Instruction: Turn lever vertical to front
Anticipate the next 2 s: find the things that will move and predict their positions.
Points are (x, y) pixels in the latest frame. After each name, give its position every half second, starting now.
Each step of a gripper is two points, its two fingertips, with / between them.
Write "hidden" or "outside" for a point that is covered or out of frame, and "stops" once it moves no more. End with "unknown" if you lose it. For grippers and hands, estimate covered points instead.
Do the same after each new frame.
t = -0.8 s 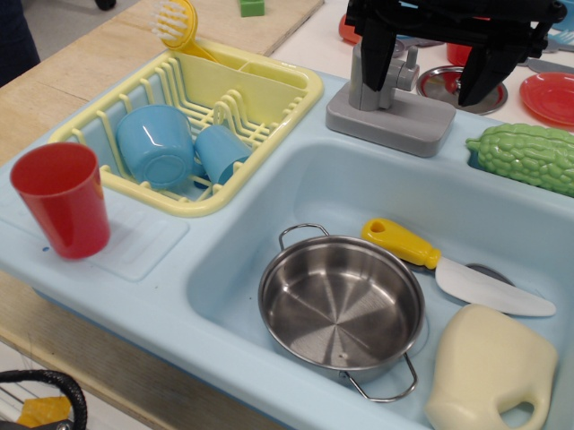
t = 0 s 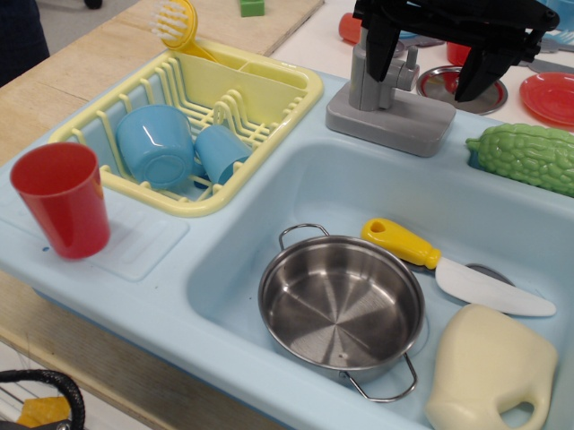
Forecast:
black robot gripper: (376, 80)/(463, 99) (389, 68)/(461, 86) (399, 65)/(440, 75) (399, 72)/(418, 76) (381, 170)/(398, 172)

